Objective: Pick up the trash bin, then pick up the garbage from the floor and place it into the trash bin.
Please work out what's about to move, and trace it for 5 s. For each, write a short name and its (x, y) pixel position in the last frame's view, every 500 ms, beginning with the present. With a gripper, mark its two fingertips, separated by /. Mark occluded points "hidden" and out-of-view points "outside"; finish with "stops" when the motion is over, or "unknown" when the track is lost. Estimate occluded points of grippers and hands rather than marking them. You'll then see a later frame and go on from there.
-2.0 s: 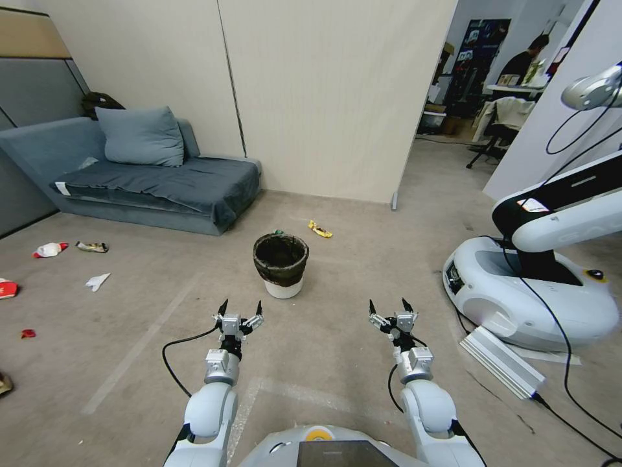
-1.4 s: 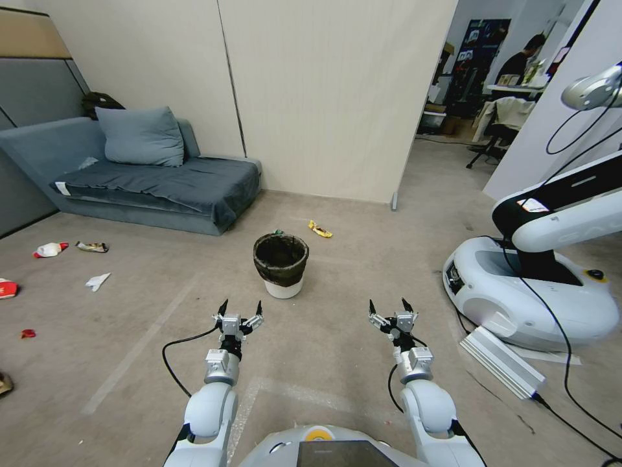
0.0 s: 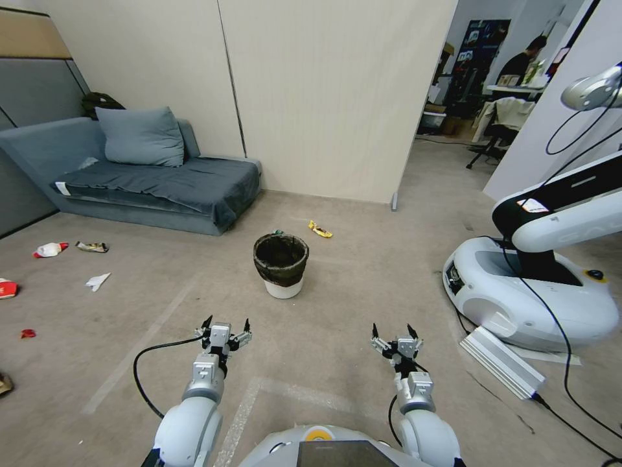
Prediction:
trash bin with black liner: (281, 265) (281, 266) (281, 268) (281, 275) (279, 286) (277, 300) (275, 316) stops
yellow snack wrapper: (320, 231) (320, 231) (320, 232) (321, 237) (321, 242) (322, 250) (323, 258) stops
robot's left gripper: (213, 318)/(248, 320) (215, 315)/(249, 318) (215, 314)/(249, 317) (215, 312)/(249, 315) (214, 312)/(248, 316) (213, 312)/(247, 315) (213, 310)/(247, 314) (213, 303)/(248, 307) (212, 303)/(245, 306) (219, 303)/(248, 304) (228, 308)/(256, 306)
robot's right gripper: (406, 325)/(373, 325) (409, 317)/(376, 316) (411, 311)/(378, 312) (412, 310)/(378, 310) (411, 311)/(378, 311) (411, 312)/(378, 312) (411, 312)/(378, 312) (413, 313)/(380, 312) (409, 313)/(377, 313) (405, 316)/(374, 317) (404, 319)/(372, 321)

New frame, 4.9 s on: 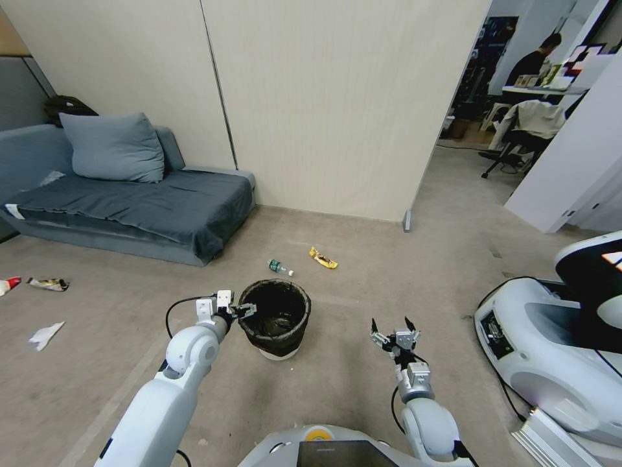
robot's left gripper: (228, 304)/(256, 302) (230, 313)/(257, 310) (237, 318)/(263, 314) (238, 319)/(260, 314) (245, 318)/(252, 317) (246, 319)/(247, 319) (240, 312)/(240, 312) (243, 296)/(243, 296) (239, 301)/(239, 301) (235, 299)/(235, 299) (234, 298)/(234, 298)

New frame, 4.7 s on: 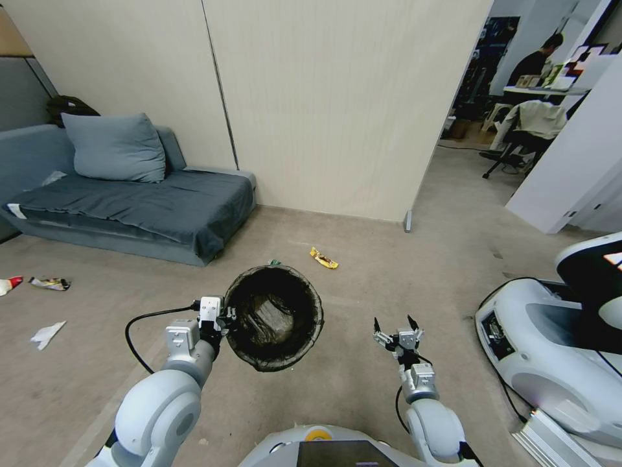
trash bin with black liner: (273, 317) (272, 316) (271, 315) (270, 314) (269, 313) (269, 312) (271, 309) (266, 309) stops
yellow snack wrapper: (324, 259) (325, 270) (327, 281) (329, 293) (331, 309) stops
robot's left gripper: (234, 298)/(235, 298) (233, 298)/(234, 298) (233, 296)/(233, 296) (232, 296)/(232, 296) (231, 295)/(232, 295) (231, 292)/(231, 292) (233, 290)/(233, 290) (227, 291)/(227, 291) stops
robot's right gripper: (407, 317)/(375, 319) (408, 316)/(375, 318) (408, 316)/(376, 318) (407, 317)/(375, 319) (407, 317)/(375, 319) (413, 313)/(381, 313) (413, 301)/(385, 305) (387, 298)/(364, 303) (365, 291)/(344, 298) (349, 292)/(329, 300) (345, 301)/(326, 309)

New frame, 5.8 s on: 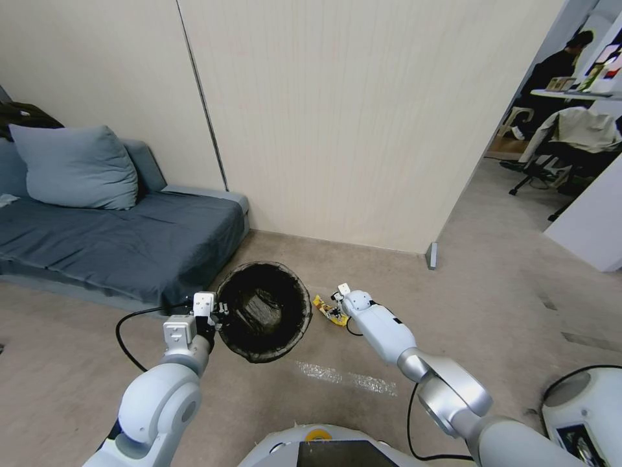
yellow snack wrapper: (331, 312) (330, 312) (329, 312) (329, 310) (331, 307) (333, 305) (334, 304) (341, 274) (346, 230) (296, 233) (255, 239)
robot's right gripper: (346, 307)/(328, 315) (345, 306)/(327, 314) (345, 308)/(327, 316) (343, 307)/(326, 315) (339, 307)/(331, 310) (337, 310)/(337, 310) (339, 309)/(339, 309) (344, 282)/(344, 282) (349, 235)/(348, 235) (297, 223)/(297, 223) (266, 258)/(266, 258)

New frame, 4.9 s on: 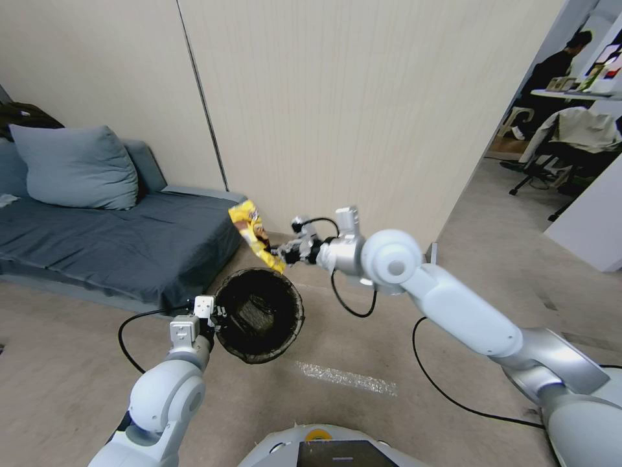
yellow snack wrapper: (256, 235) (251, 256) (246, 276) (243, 297) (245, 317) stops
robot's right gripper: (266, 251)/(265, 251) (266, 278)/(266, 278) (252, 301)/(252, 302) (249, 304)/(241, 308) (265, 299)/(243, 310) (303, 240)/(275, 251) (415, 206)/(381, 212) (453, 268)/(416, 267) (447, 274)/(411, 272) (438, 279)/(403, 278) (434, 280)/(399, 279)

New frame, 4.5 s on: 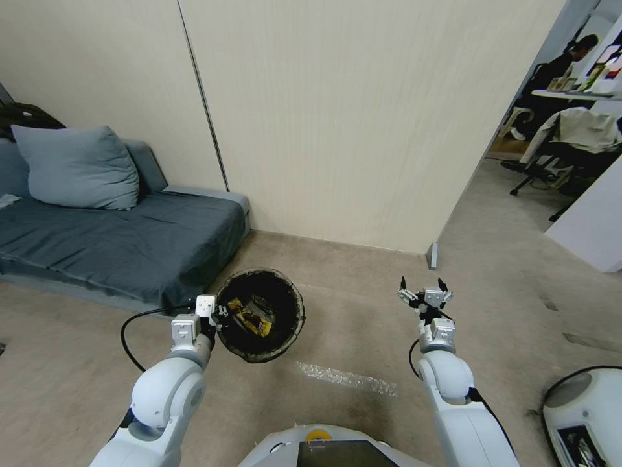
robot's right gripper: (438, 279)/(403, 278) (434, 280)/(399, 279) (435, 279)/(400, 278) (433, 279)/(399, 278) (430, 280)/(396, 279) (429, 280)/(395, 280) (429, 281)/(395, 281) (409, 278)/(379, 283) (380, 288)/(357, 292) (366, 303)/(345, 306) (357, 315)/(336, 317)

